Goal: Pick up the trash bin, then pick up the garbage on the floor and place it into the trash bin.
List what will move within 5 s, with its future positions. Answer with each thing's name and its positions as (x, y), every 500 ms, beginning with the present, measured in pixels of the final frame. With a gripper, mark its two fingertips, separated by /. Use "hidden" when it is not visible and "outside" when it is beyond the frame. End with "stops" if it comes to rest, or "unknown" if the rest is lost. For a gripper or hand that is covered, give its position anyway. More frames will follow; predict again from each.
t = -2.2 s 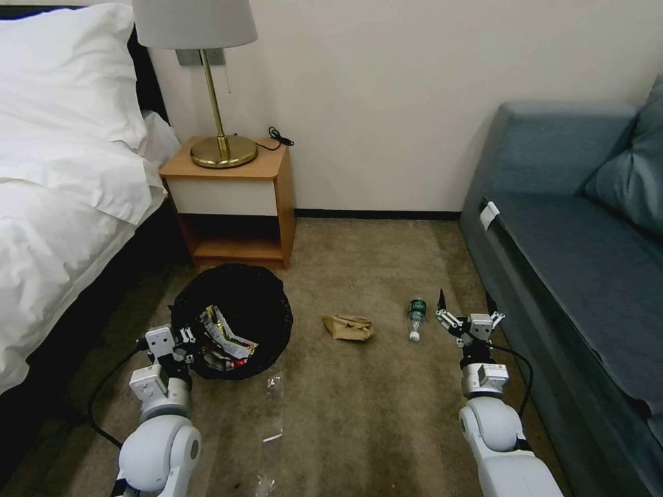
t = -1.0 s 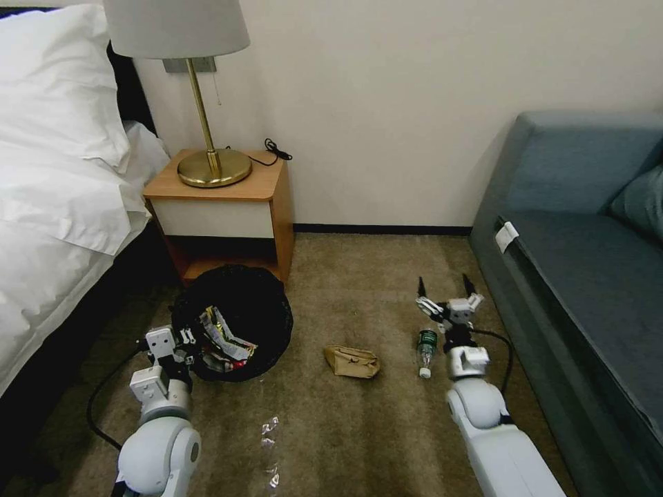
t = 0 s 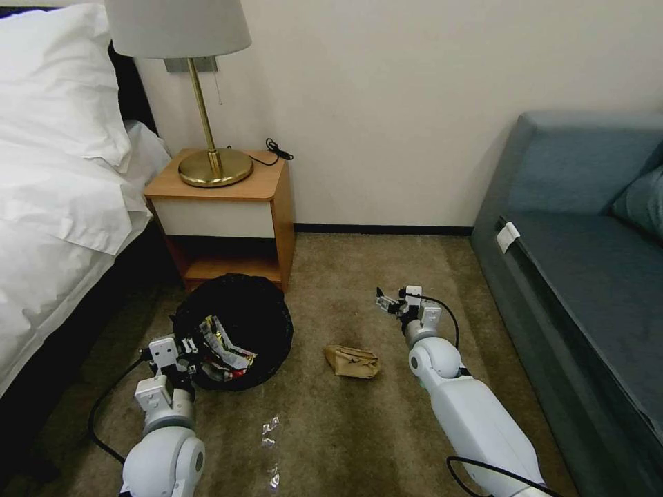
plastic bottle with green label: hidden hidden hidden hidden hidden hidden (427, 352) (427, 352) (427, 352) (419, 328) (376, 273)
robot's right gripper: (412, 294)/(379, 292) (427, 311)/(392, 308) (431, 329)/(398, 327) (436, 336)/(403, 334) (435, 338)/(403, 338) (441, 344)/(410, 343) (440, 349)/(409, 348) (439, 351)/(412, 350) (434, 351)/(423, 351) (430, 329)/(422, 329) (366, 262)/(357, 264)

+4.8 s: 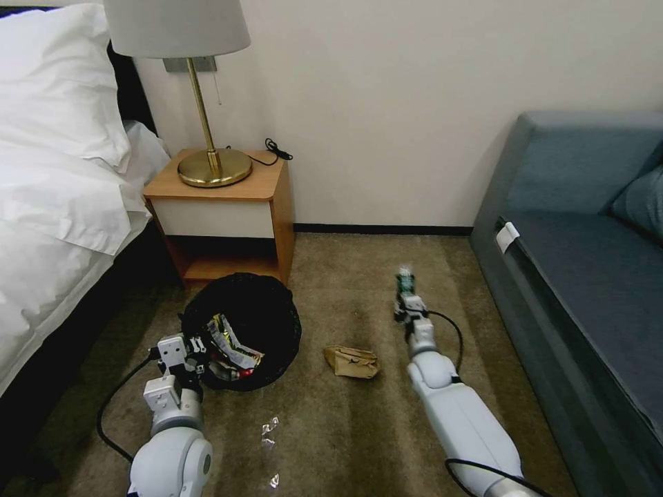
plastic bottle with green label: (406, 291) (331, 246) (285, 264) (260, 275) (245, 306) (231, 337) (227, 342) stops
robot's right gripper: (406, 290)/(398, 291) (332, 248)/(323, 250) (285, 268)/(275, 271) (259, 283)/(248, 286) (257, 297)/(240, 304) (265, 299)/(223, 314) (307, 266)/(265, 274) (354, 292)/(320, 298) (353, 328)/(323, 339) (363, 343)/(337, 359) (369, 353)/(345, 370)

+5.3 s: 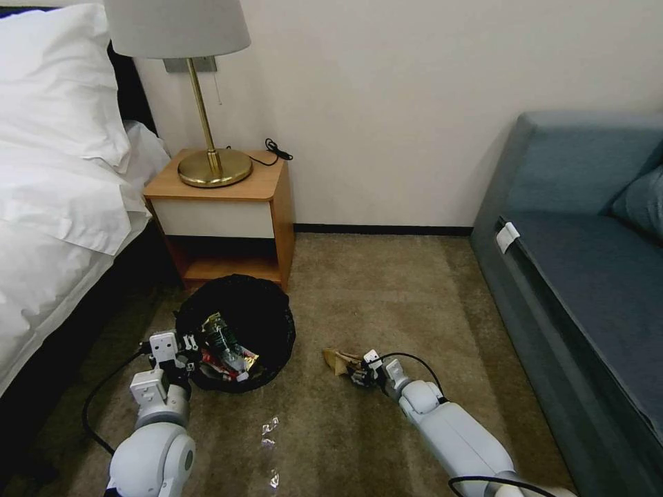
crumpled brown paper bag: (349, 363) (350, 358) (348, 328) (347, 299) (316, 281) (266, 270) (239, 282) (235, 299) (232, 310) (227, 322) (224, 332)
robot's right gripper: (366, 355)/(348, 369) (360, 357)/(355, 360) (357, 353)/(357, 353) (359, 306)/(358, 306) (322, 258)/(322, 258) (266, 265)/(266, 265) (248, 282)/(248, 282) (252, 302)/(244, 305) (264, 297)/(236, 309) (269, 304)/(235, 323) (258, 301)/(224, 330)

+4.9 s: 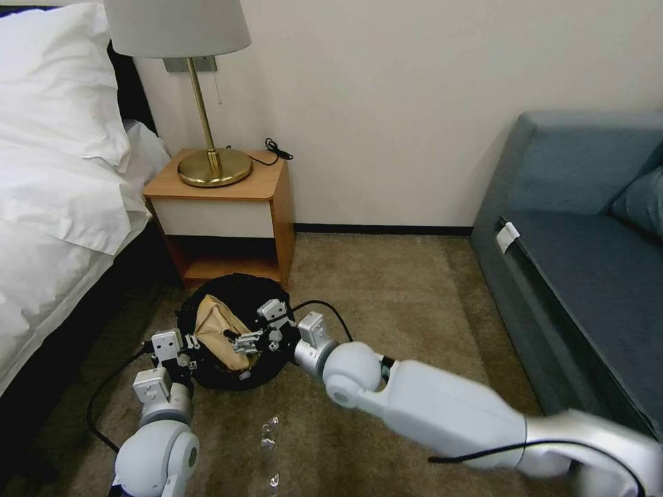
trash bin with black liner: (236, 332) (237, 330) (238, 330) (240, 330) (241, 329) (242, 328) (247, 318) (251, 307) (252, 308) (247, 313) (240, 315)
plastic bottle with green label: hidden hidden (226, 339) (227, 339) (228, 338) (229, 335) (238, 324) (249, 316) (250, 320) (243, 326) (236, 329)
crumpled brown paper bag: (223, 331) (229, 334) (237, 344) (240, 353) (239, 356) (239, 355) (246, 344) (259, 328) (263, 324) (260, 324) (255, 321)
robot's left gripper: (186, 323)/(188, 323) (187, 323)/(189, 322) (188, 323)/(191, 322) (191, 322)/(193, 322) (191, 321)/(193, 320) (195, 316)/(197, 316) (198, 309)/(200, 309) (210, 303)/(211, 302) (212, 305)/(214, 304) (206, 312)/(217, 304) (190, 317)/(220, 298)
robot's right gripper: (260, 303)/(224, 331) (255, 290)/(226, 323) (263, 293)/(243, 330) (258, 280)/(246, 321) (325, 221)/(293, 245) (451, 242)/(411, 241) (477, 265)/(435, 259) (493, 275)/(450, 270) (495, 278)/(451, 275) stops

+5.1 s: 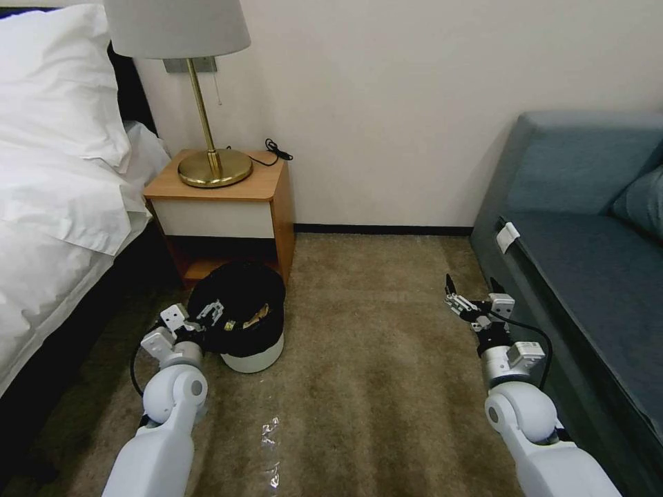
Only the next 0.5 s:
robot's left gripper: (186, 318)/(218, 297) (165, 305)/(207, 292)

